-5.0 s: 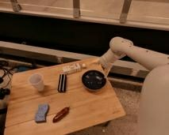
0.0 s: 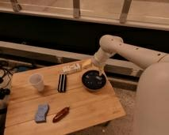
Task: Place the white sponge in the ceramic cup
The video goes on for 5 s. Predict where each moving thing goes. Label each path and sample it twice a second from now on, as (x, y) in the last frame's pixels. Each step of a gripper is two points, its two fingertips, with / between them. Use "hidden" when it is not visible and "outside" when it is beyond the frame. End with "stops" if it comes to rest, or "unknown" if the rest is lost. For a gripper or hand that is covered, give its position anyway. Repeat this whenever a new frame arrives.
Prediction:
robot's right gripper: (83, 70)/(99, 75) (83, 71)/(99, 74) (82, 72)/(98, 74) (82, 72)/(98, 73) (82, 73)/(98, 73) (82, 74)/(98, 73) (82, 74)/(97, 73) (81, 74)/(96, 73) (81, 75)/(96, 73) stops

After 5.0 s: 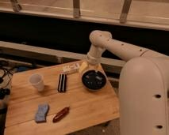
robot's right gripper: (81, 76)/(95, 73) (81, 76)/(95, 73) (81, 76)/(94, 72) (81, 76)/(94, 72) (79, 76)/(85, 73) (69, 80)/(70, 80) (68, 81)/(69, 81) (65, 83)/(69, 81) (54, 91)/(66, 83) (50, 97)/(62, 87) (53, 94)/(57, 91)

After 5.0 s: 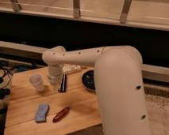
robot's right gripper: (53, 94)/(57, 91) (50, 96)/(57, 92) (37, 104)/(55, 95) (41, 104)/(54, 96) (33, 108)/(56, 96) (28, 114)/(52, 101) (27, 115)/(51, 102) (27, 116)/(51, 103) (24, 116)/(47, 102) (26, 116)/(49, 103) (27, 116)/(50, 103)

